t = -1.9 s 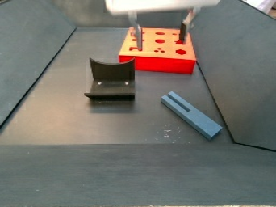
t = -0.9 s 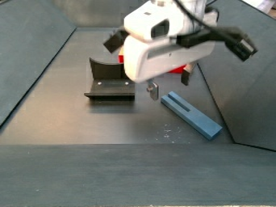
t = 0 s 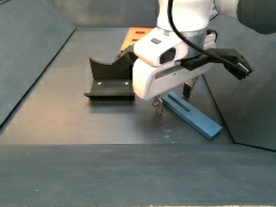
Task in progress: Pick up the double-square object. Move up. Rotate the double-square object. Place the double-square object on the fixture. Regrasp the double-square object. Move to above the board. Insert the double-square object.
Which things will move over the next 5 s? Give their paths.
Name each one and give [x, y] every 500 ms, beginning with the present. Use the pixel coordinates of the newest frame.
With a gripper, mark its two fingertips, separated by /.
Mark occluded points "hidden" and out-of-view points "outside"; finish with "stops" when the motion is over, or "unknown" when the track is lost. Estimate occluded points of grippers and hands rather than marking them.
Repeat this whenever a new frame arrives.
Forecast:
blue slotted double-square block: [191, 115] [191, 115] [191, 115] [194, 108] [198, 91] [197, 83] [188, 85] [176, 85] [166, 83] [161, 79] [156, 75]
gripper: [161, 110]/[184, 97] [167, 106]/[178, 100] [167, 104]/[178, 98] [168, 98]/[179, 92] [169, 83]/[181, 77] [170, 71]/[184, 67] [169, 70]/[185, 69] [169, 69]/[185, 71] [169, 67]/[184, 72] [171, 66]/[183, 73] [173, 66]/[181, 74]

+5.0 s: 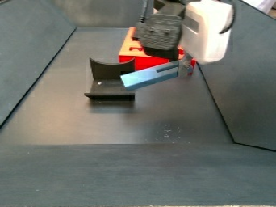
blue slotted double-square block: [156, 75] [156, 70] [156, 67] [160, 64] [166, 61] [171, 59] [173, 60] [171, 76] [170, 83] [169, 87] [169, 88]
gripper: [173, 66]/[181, 74] [176, 65]/[178, 74] [178, 66]/[175, 74] [181, 66]/[172, 73] [183, 67]/[170, 72] [184, 69]/[169, 71] [185, 71]/[169, 72] [181, 87]/[167, 88] [184, 98]/[159, 99] [189, 88]/[156, 90] [193, 70]/[158, 72]

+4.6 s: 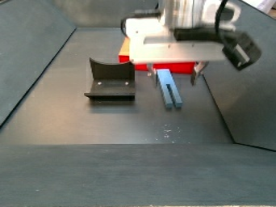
gripper: [190, 84]/[157, 86] [195, 66]/[159, 68] [192, 64]/[161, 73] [188, 62]/[165, 76] [183, 61]/[171, 78] [177, 60]/[178, 80] [171, 60]/[185, 79] [166, 61]/[190, 78] [162, 63]/[194, 75] [160, 66]/[196, 72] [159, 69]/[196, 69]

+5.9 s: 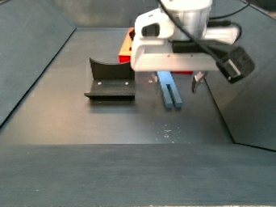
blue slotted double-square block: [169, 88] [169, 88] [169, 88] [169, 88] [169, 88] [169, 88] [169, 88] [169, 88] [169, 88] [171, 80] [172, 70]
gripper: [158, 92]/[190, 91] [156, 99]/[187, 99] [156, 99]/[187, 99] [156, 99]/[187, 99] [156, 99]/[187, 99] [156, 99]/[187, 99] [156, 99]/[187, 99] [156, 99]/[187, 99] [156, 99]/[187, 99] [165, 95]/[179, 95] [166, 81]/[182, 81]

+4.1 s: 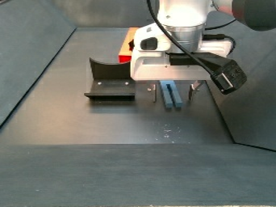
blue slotted double-square block: [169, 88] [171, 78] [172, 66] [171, 47] [170, 28] [161, 14] [142, 9] [129, 10] [116, 11] [110, 8] [111, 13]
gripper: [156, 99]/[187, 99] [165, 92]/[180, 92] [167, 79]/[182, 79] [169, 60]/[186, 60] [173, 36]/[192, 36] [151, 22]/[169, 23] [131, 18]/[149, 20] [117, 18]/[135, 20] [106, 28]/[124, 29] [100, 27]/[118, 27] [103, 36]/[120, 35]

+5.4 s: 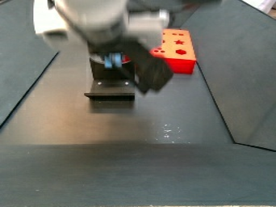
blue slotted double-square block: [112, 37] [112, 49] [111, 61] [111, 66] stops
gripper: [105, 58]/[121, 57] [105, 79]/[119, 79] [96, 85]/[127, 84] [92, 67]/[125, 67] [87, 46]/[124, 46] [85, 7]/[122, 6] outside outside outside outside outside

